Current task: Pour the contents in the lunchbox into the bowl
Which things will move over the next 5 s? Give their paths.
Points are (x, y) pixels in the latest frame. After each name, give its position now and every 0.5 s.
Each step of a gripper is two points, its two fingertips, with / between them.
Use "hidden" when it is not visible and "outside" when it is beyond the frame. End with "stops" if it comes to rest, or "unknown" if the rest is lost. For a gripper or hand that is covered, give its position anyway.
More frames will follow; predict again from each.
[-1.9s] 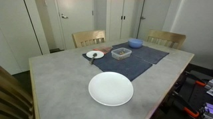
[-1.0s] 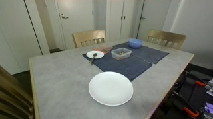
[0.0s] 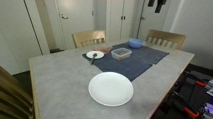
gripper: (156, 12)/(151, 6) (149, 21)/(142, 18) (141, 32)/(134, 31) (135, 40)/(128, 40) (128, 47)/(121, 47) (123, 49)/(115, 50) (122, 50)/(114, 51) (120, 51)/(112, 52) (118, 53)/(110, 55) (117, 54)/(109, 56) (116, 55)/(110, 57)

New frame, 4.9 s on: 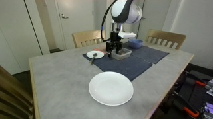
clear plastic lunchbox: (121, 54) (121, 54) (120, 53) (120, 52) (120, 48) (122, 45) (124, 42) (126, 38) (125, 35) (125, 35) (127, 32)
brown food pieces: (121, 55) (120, 55) (120, 54) (119, 54) (120, 51) (121, 48) (123, 45) (125, 41) (125, 38) (125, 39) (127, 37)
gripper: (116, 55)/(109, 57) (115, 57)/(112, 58) (114, 56)/(113, 56) (114, 51)/(113, 52) (116, 46)/(115, 46) (118, 43)/(117, 43) (119, 40)/(118, 40) (122, 36)/(121, 36) (122, 32)/(121, 32) (122, 33)/(121, 32) (122, 31)/(122, 30)

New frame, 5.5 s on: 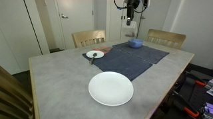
clear plastic lunchbox: (129, 29) (131, 28) (132, 27) (131, 26) (131, 25) (132, 24) (133, 24) (134, 23) (136, 21) (137, 21) (139, 20)
brown food pieces: (130, 35) (131, 33) (132, 32) (130, 32) (130, 31) (131, 31) (132, 30) (132, 30) (134, 28) (135, 27) (137, 26)
gripper: (128, 26)/(128, 25) (131, 24)/(130, 24) (131, 24)/(130, 23) (129, 22)/(129, 21) (129, 20)/(129, 19) (131, 19)/(130, 18) (132, 18)/(132, 17) (132, 17)/(132, 17) (134, 15)/(134, 14) (137, 14)/(137, 13) (139, 13)/(139, 12)

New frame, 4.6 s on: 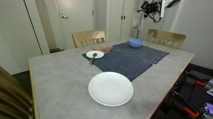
clear plastic lunchbox: (138, 20) (139, 19) (140, 18) (141, 17) (141, 16) (141, 14) (141, 13) (142, 12) (142, 11) (141, 11) (140, 15)
brown food pieces: (136, 27) (137, 26) (138, 25) (139, 25) (139, 23) (138, 22) (139, 22) (140, 22) hidden hidden hidden
gripper: (138, 14)/(138, 13) (139, 13)/(139, 11) (141, 10)/(141, 9) (144, 9)/(144, 7) (144, 7)/(145, 6) (144, 6)/(145, 5) (145, 5)/(145, 4) (146, 4)/(146, 3) (146, 3)/(147, 2) (145, 3)/(145, 2) (141, 6)/(142, 5)

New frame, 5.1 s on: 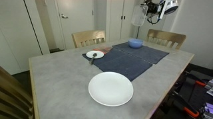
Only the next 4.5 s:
clear plastic lunchbox: (139, 16) (139, 18) (139, 22) (135, 28) (129, 34) (129, 40) (130, 49) (127, 54) (124, 56) (124, 57)
gripper: (141, 7)/(141, 6) (139, 11)/(139, 9) (138, 15)/(137, 14) (134, 22)/(134, 21) (127, 30)/(126, 30) (127, 39)/(127, 38) (130, 49)/(129, 49) (125, 54)/(125, 55) (123, 56)/(122, 56) (122, 51)/(121, 53)

